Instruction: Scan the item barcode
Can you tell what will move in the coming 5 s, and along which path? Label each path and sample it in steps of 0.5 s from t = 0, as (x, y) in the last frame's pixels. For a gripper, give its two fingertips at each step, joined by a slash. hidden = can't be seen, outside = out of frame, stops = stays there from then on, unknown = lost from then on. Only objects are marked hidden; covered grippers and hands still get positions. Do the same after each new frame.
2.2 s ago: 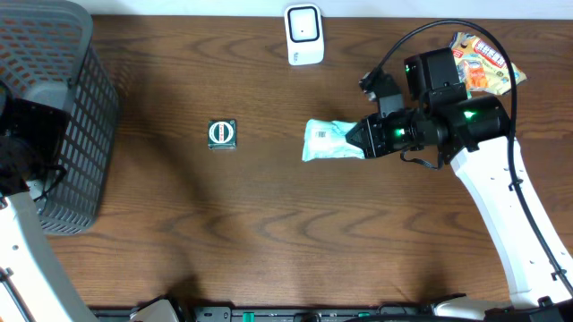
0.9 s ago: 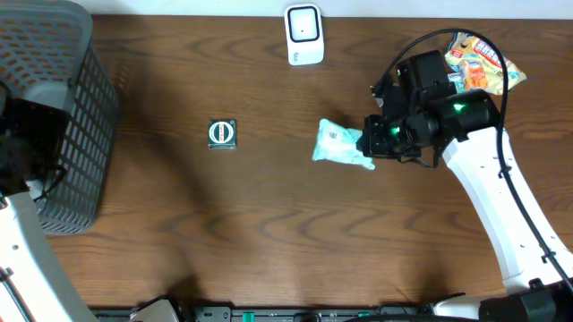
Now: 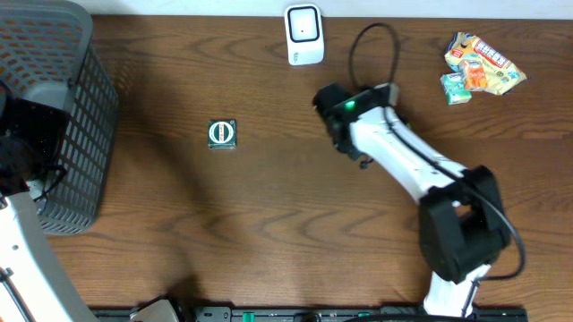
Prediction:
light teal wipes packet: (365, 141) (359, 167) (357, 174) (357, 174) (352, 170) (323, 93) (314, 51) (312, 20) (353, 21) (459, 55) (490, 102)
robot's right gripper: (402, 135)/(402, 135) (350, 177)/(365, 169) (326, 175)/(367, 160) (353, 172)/(385, 176) (353, 176)/(353, 176) (326, 97)/(326, 97) (302, 10)/(302, 10) (308, 25)/(308, 25) (356, 24)/(356, 24) (486, 62)/(488, 63) (489, 80)/(512, 93)

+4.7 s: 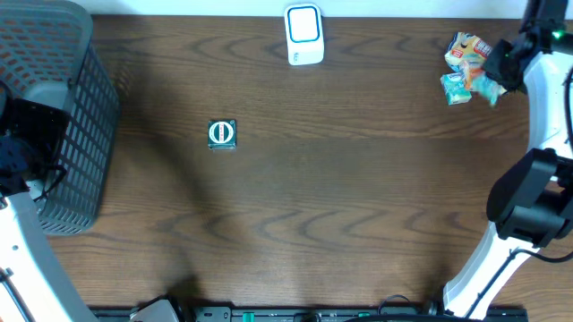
light teal wipes packet: (490, 84) (490, 115) (490, 115) hidden (490, 115) stops
small orange pack: (474, 75) (476, 89) hidden hidden hidden (476, 89) stops
robot's right gripper: (497, 72)/(511, 80) (475, 78)/(498, 93) (417, 84)/(436, 95) (349, 99)/(372, 103) (316, 103)/(359, 103) (297, 108)/(341, 104) (286, 98)/(330, 92) (260, 107)/(299, 100) (210, 106)/(248, 100) (198, 133)/(235, 123) (208, 138)/(244, 128)

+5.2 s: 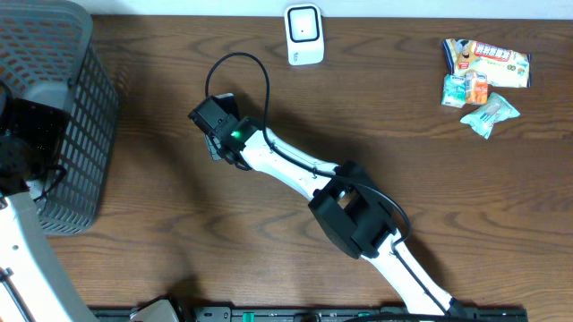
dark green square box with round white label: hidden hidden (329, 186) (329, 186) (329, 186) (329, 186) (344, 188) (359, 191) (361, 185) (367, 166) (373, 146)
robot's right gripper: (217, 139)/(241, 133) (249, 146)/(270, 138) (308, 145)/(320, 135) (335, 148)/(360, 141) (324, 188)/(355, 167) (302, 181)/(307, 180) (311, 188)/(311, 188) (369, 180)/(369, 180) (361, 188)/(361, 188) (363, 206)/(364, 206) (377, 142)/(379, 142)

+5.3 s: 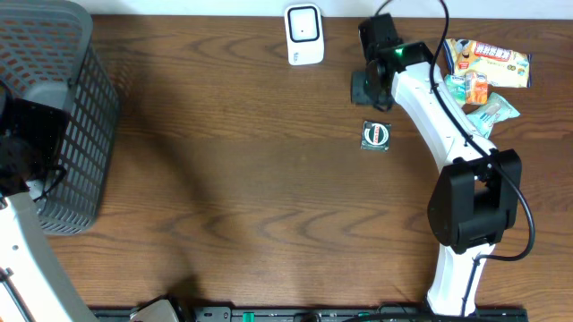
dark green square box with round white label: (376, 136) (376, 137) (376, 143) (376, 150) (376, 150) (375, 150) (374, 150) (373, 150) (372, 151) (365, 121) hidden
robot's right gripper: (365, 92)/(374, 92) (364, 93)/(368, 94) (353, 144)/(353, 144) (351, 143)/(351, 143) (336, 100)/(375, 110) (370, 107)/(409, 128) (368, 121)/(403, 146) (365, 136)/(396, 155) (360, 143)/(385, 158) (364, 137)/(382, 146) (319, 31)/(339, 36)

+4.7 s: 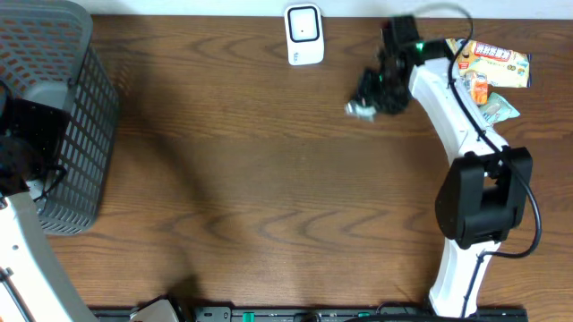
dark green square box with round white label: (362, 106) hidden hidden hidden hidden hidden hidden (487, 88) hidden (487, 88) (487, 88)
robot's right gripper: (352, 92)/(370, 99) (305, 9)/(324, 14) outside/(320, 3) outside (317, 12)/(336, 15) (486, 32)/(507, 42) (483, 49)/(524, 69) (468, 56)/(513, 82) (416, 122)/(470, 131) (407, 188)/(457, 198) (405, 197)/(455, 208)

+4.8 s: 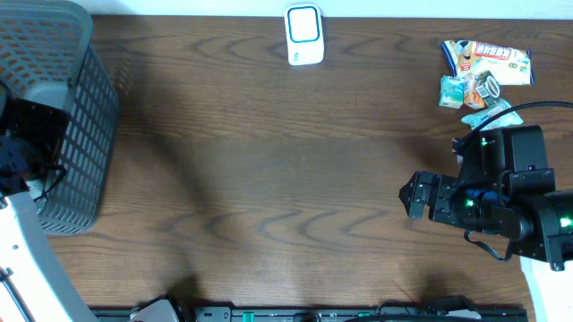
robot's right gripper: (405, 193)/(454, 204) (407, 196)/(458, 208) (406, 181)/(456, 187) (399, 188)/(448, 179) (398, 183)/(445, 173) (394, 187)/(441, 175) (394, 190)/(441, 178) (399, 188)/(447, 178) (407, 186)/(456, 179) stops

